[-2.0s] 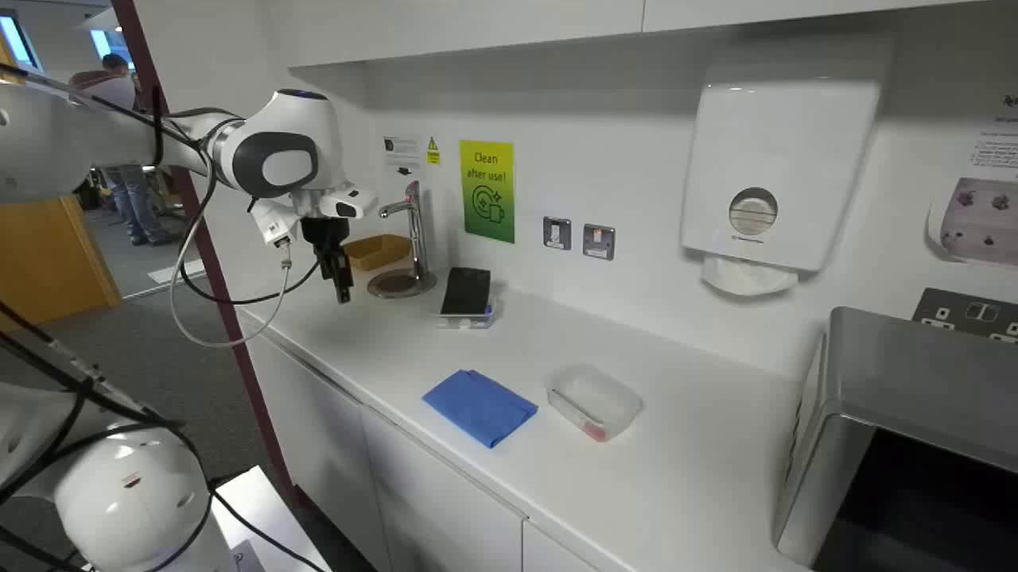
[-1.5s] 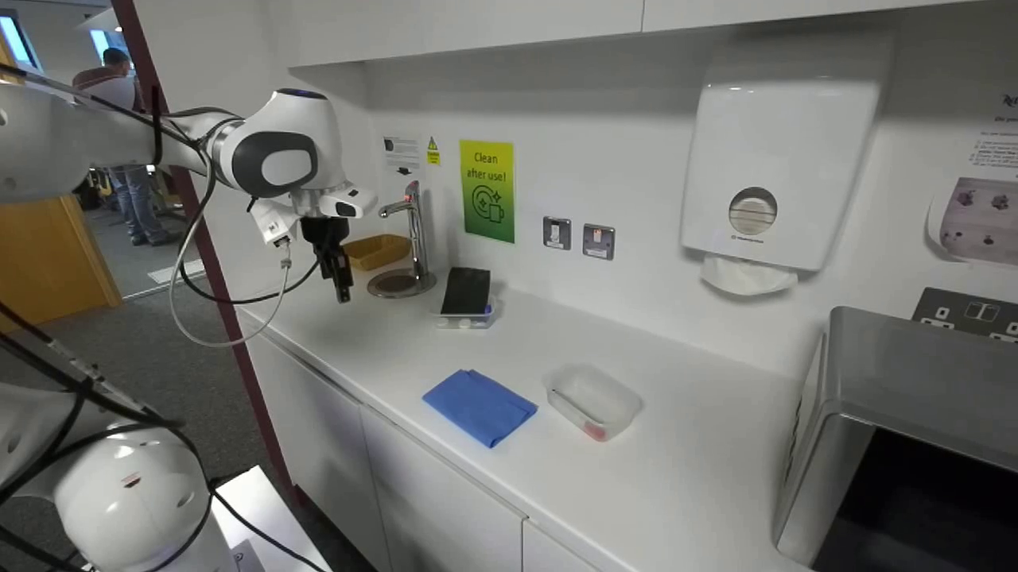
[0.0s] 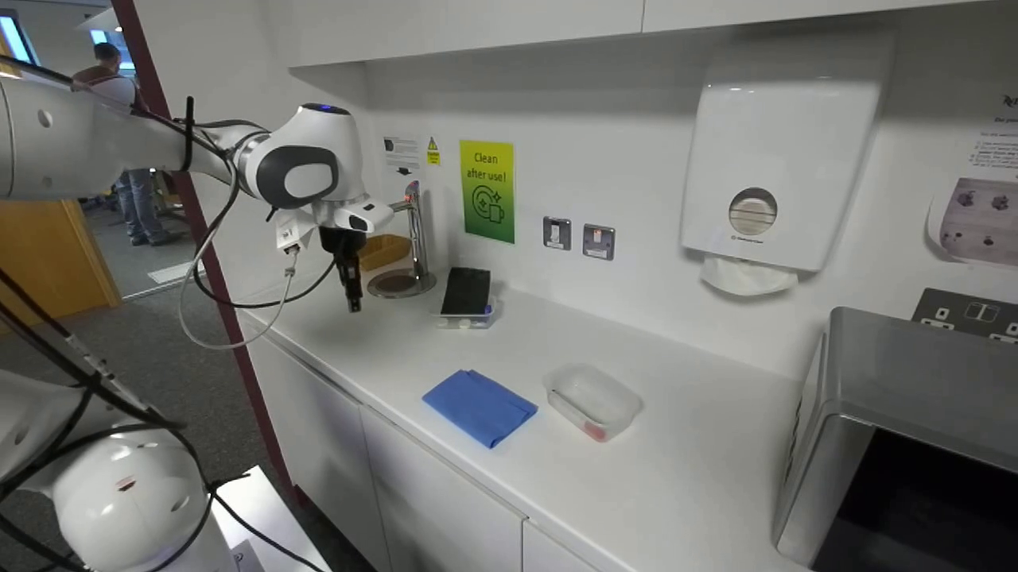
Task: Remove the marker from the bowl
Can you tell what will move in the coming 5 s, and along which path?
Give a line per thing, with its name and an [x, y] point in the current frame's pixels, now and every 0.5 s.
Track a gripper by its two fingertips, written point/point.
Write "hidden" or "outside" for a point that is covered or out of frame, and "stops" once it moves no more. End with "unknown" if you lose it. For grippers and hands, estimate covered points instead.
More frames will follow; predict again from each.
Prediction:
gripper: [357, 311]/[349, 287] [372, 326]/[382, 299] [378, 324]/[400, 298] [377, 324]/[400, 298] [389, 337]/[424, 315] [415, 359]/[461, 343] [449, 377]/[498, 364] [483, 381]/[534, 367] [487, 379]/[538, 364] [493, 394]/[544, 382] [525, 398]/[576, 386]

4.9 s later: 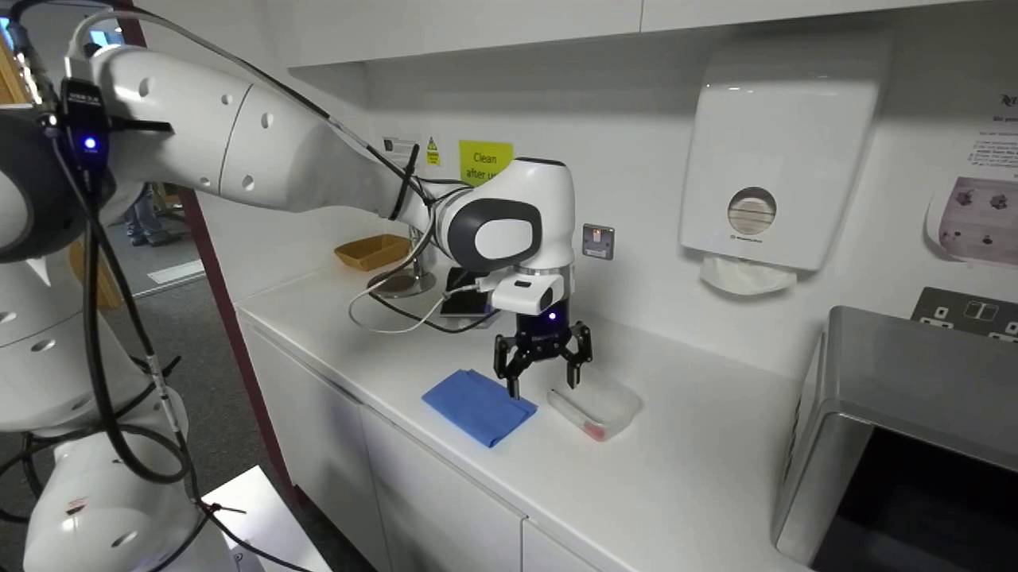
gripper: [519, 399]/[571, 387] [561, 398]/[610, 385] [585, 377]/[627, 360] [577, 359]/[605, 345] [568, 369]/[598, 355] [567, 379]/[595, 367] [563, 387]/[590, 377] [563, 395]/[588, 386] [564, 397]/[588, 388] [565, 399]/[588, 390] [567, 406]/[586, 399]

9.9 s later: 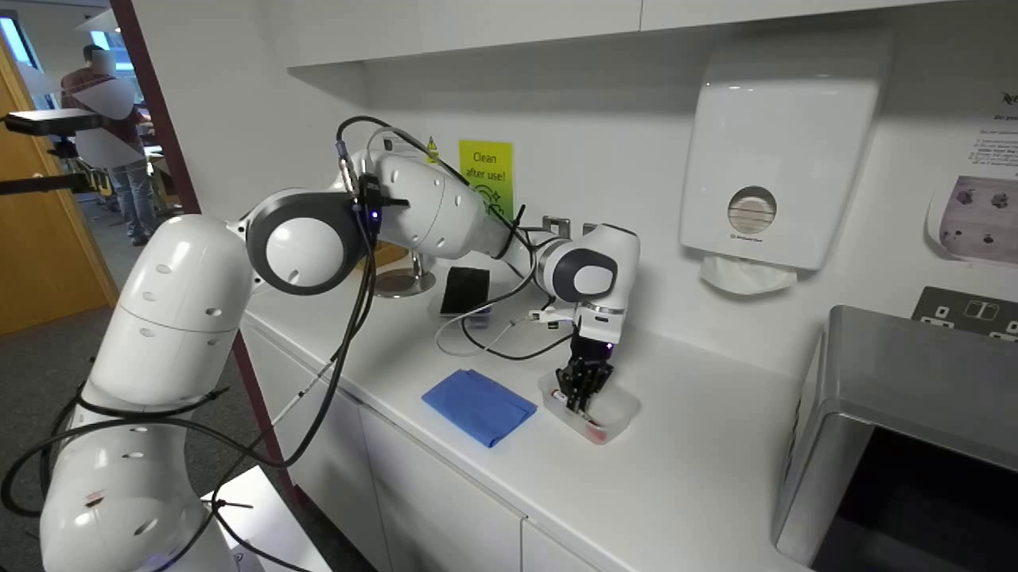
white marker with red cap: [579, 415] [594, 382] [605, 350] [582, 326] [559, 302] [545, 297] [534, 300] [523, 310] [512, 324] [510, 338] [509, 352]
gripper: [572, 416]/[579, 414] [595, 393]/[602, 390] [600, 352]/[608, 349] [595, 329]/[601, 326] [560, 303]/[566, 300] [535, 300]/[540, 298] [526, 306]/[531, 304] [519, 305]/[525, 302] [507, 326]/[513, 323] [503, 341]/[510, 338] [504, 354]/[510, 352]

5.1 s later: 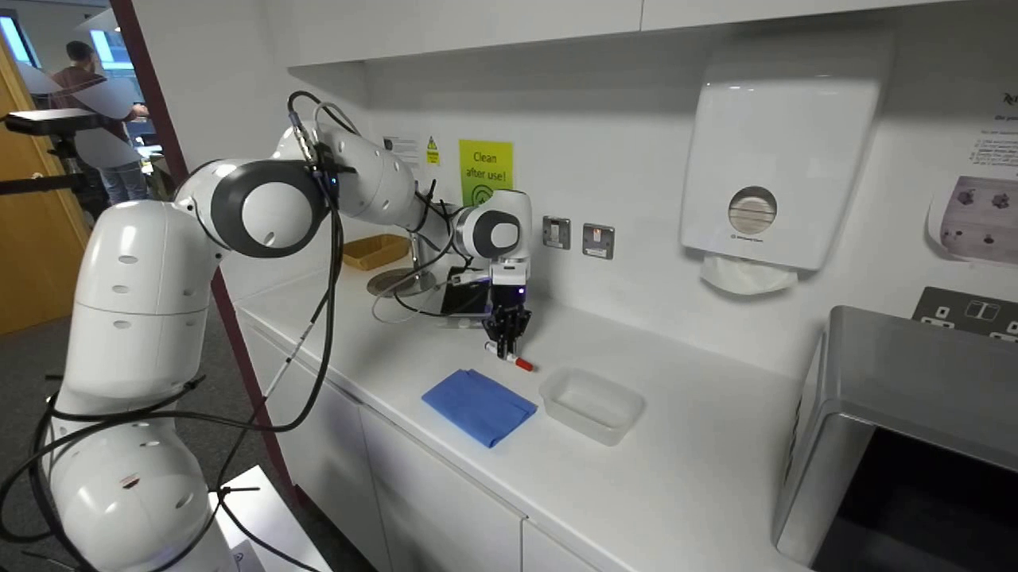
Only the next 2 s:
gripper: [503, 359]/[510, 356] [503, 366]/[509, 364] [498, 366]/[514, 360] [497, 354]/[524, 344] [500, 303]/[531, 290]

